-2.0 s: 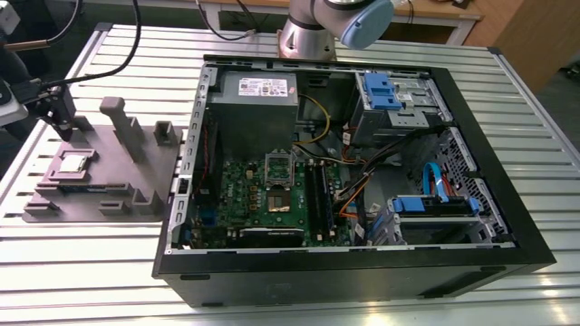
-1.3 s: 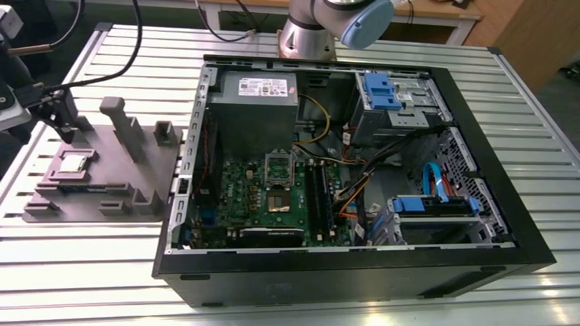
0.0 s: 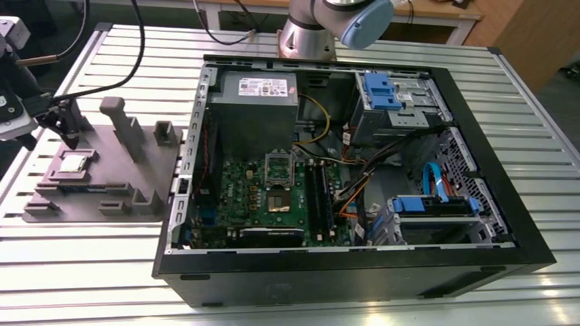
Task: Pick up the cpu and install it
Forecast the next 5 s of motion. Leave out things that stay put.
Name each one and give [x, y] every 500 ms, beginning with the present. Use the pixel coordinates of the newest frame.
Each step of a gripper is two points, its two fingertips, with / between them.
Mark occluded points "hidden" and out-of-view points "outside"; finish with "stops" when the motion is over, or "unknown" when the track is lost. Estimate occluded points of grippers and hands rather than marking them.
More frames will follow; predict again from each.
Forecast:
gripper: [80, 152]/[44, 154] [83, 155]/[47, 157] [86, 157]/[50, 159] [88, 160]/[54, 162] [91, 162]/[56, 164] [92, 164]/[58, 166] [93, 165]/[59, 167] [94, 166]/[60, 168] stops

